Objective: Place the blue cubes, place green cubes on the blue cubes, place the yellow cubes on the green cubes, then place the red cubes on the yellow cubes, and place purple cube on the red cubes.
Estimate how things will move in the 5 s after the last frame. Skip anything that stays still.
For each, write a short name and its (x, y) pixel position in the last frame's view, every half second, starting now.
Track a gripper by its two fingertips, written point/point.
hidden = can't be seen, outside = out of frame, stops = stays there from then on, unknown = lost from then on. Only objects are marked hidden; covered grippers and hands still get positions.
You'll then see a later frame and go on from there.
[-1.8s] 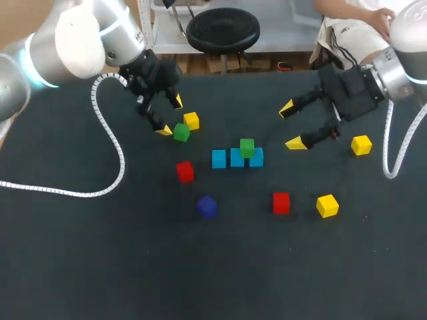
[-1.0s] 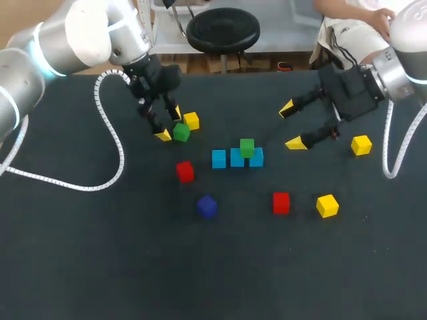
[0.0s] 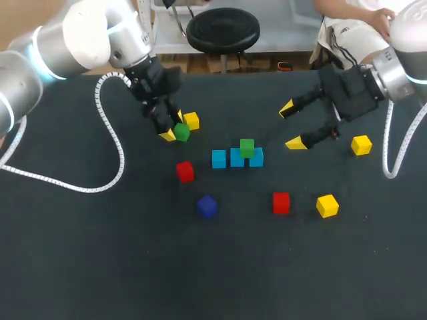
green cube: (181, 132) (183, 133) (184, 144) (183, 152) stops
robot's left gripper: (180, 124)/(172, 139) (181, 131)/(177, 139) (176, 139)/(174, 146) (176, 148)/(176, 157) (173, 134)/(175, 160) (171, 138)/(172, 163) (174, 133)/(174, 155) (176, 130)/(177, 153) (177, 136)/(178, 157) (176, 139)/(177, 157) (177, 143)/(177, 152)

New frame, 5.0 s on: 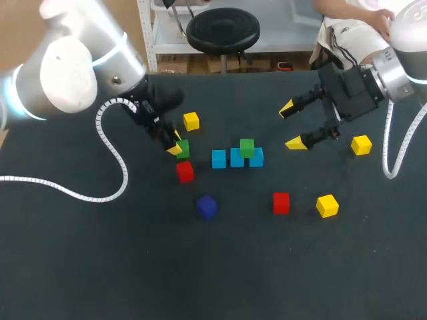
green cube: (182, 149) (182, 148) (185, 147) (186, 139) (189, 134) (190, 133) (187, 132) (195, 138) (202, 145) (209, 151) (218, 158)
robot's left gripper: (177, 143)/(177, 152) (178, 140)/(179, 156) (181, 143)/(182, 151) (182, 129)/(181, 138) (185, 131)/(183, 141) (187, 123)/(185, 134) (184, 126)/(182, 137) (184, 126)/(182, 137) (200, 127)/(197, 138) (206, 146)/(205, 157) (216, 157)/(216, 167)

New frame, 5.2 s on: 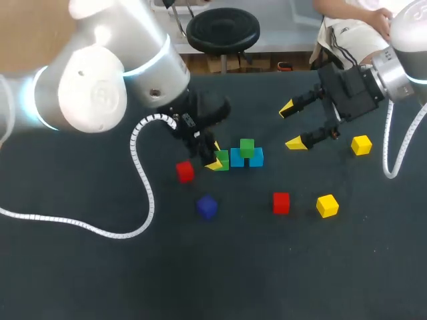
green cube: (221, 160) (229, 154) (229, 153) (229, 152) stops
robot's left gripper: (216, 155)/(217, 166) (224, 149)/(224, 159) (225, 151)/(226, 160) (224, 149)/(224, 159) (224, 147)/(225, 156) (223, 148)/(223, 157) (222, 144)/(223, 154) (223, 146)/(224, 155) (223, 144)/(223, 153) (223, 145)/(224, 154) (222, 134)/(224, 161)

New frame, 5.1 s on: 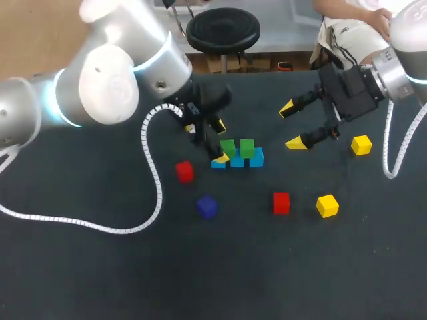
robot's left gripper: (222, 132)/(224, 159) (211, 134)/(214, 164) (198, 141)/(198, 171) (196, 136)/(192, 167) (193, 118)/(187, 149) (186, 109)/(180, 139) (186, 109)/(179, 137) (186, 103)/(183, 131) stops
robot's right gripper: (288, 145)/(282, 116) (288, 145)/(282, 116) (288, 145)/(282, 116) (288, 145)/(282, 116) (288, 145)/(282, 116) (288, 145)/(282, 116) (288, 145)/(282, 116) (288, 145)/(282, 116) (288, 145)/(282, 116) (317, 169)/(304, 139) (345, 209)/(330, 175)

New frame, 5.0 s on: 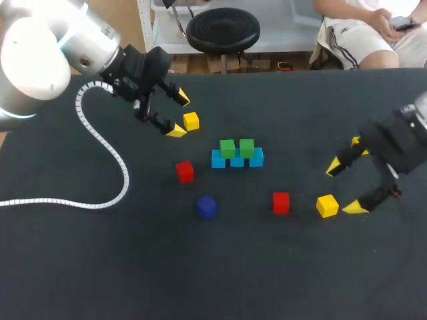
yellow cube: (327, 206) (327, 206) (327, 205) (324, 201) (316, 187) (299, 167) (276, 151) (266, 146) (266, 146) (258, 143) (247, 141)
robot's right gripper: (345, 209)/(330, 175) (344, 212)/(328, 179) (337, 214)/(319, 182) (327, 206)/(320, 194) (322, 192)/(317, 181) (303, 172)/(300, 161) (278, 155)/(276, 144) (270, 151)/(267, 140) (270, 151)/(267, 140) (266, 143)/(264, 132) (246, 145)/(245, 134)

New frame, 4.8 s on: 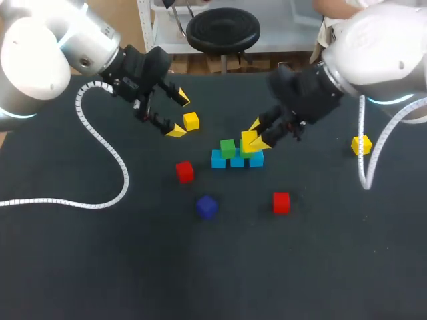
yellow cube: (250, 141) (242, 141) (241, 141) (240, 142) (239, 141) (238, 140) (239, 142) (239, 142) (238, 140) stops
robot's right gripper: (254, 146)/(253, 136) (244, 145)/(243, 135) (243, 146)/(243, 136) (242, 148)/(242, 138) (241, 143)/(241, 133) (241, 144)/(241, 135) (241, 147)/(240, 131) (242, 152)/(242, 128) (241, 143)/(241, 133) (241, 142)/(240, 132) (240, 140)/(239, 130)

